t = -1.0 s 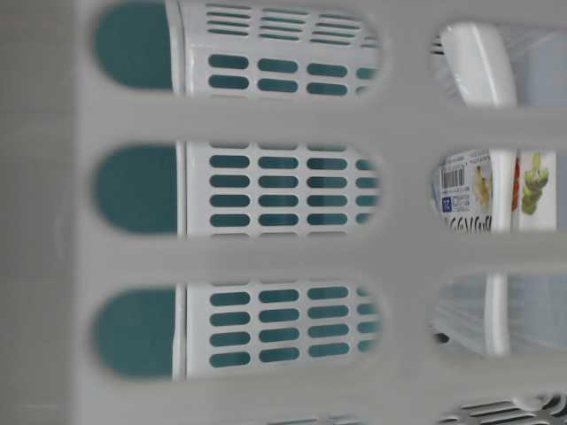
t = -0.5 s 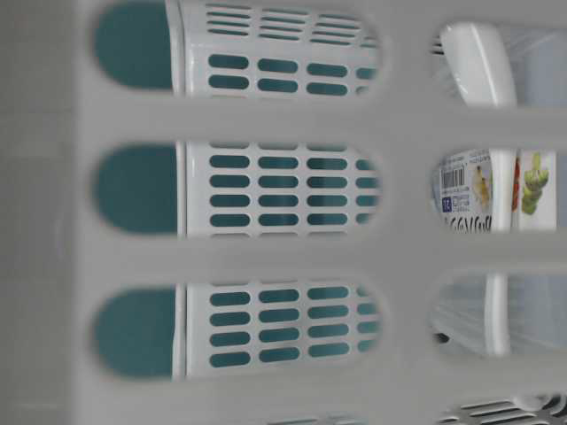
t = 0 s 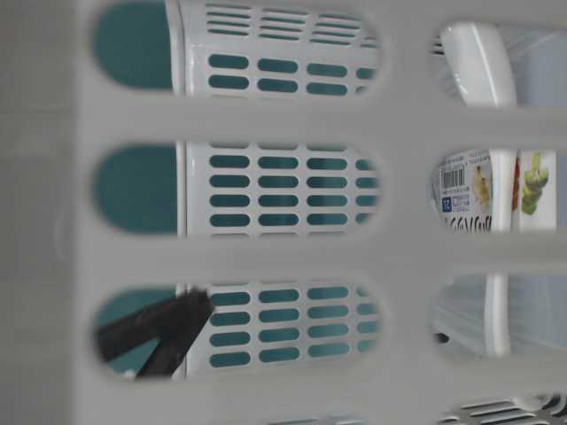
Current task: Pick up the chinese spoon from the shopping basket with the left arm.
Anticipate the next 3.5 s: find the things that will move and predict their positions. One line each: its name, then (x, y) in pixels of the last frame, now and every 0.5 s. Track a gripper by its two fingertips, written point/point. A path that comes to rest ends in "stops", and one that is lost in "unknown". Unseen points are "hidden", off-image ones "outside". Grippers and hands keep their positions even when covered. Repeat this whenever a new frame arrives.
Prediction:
white chinese spoon: (494, 188) (494, 188) (433, 184) (372, 179) (311, 175) hidden hidden hidden
black robot gripper: (209, 303)/(198, 291) (307, 229)/(293, 217) (316, 213)/(304, 199) (324, 197)/(314, 182) (333, 181)/(325, 164) outside outside outside

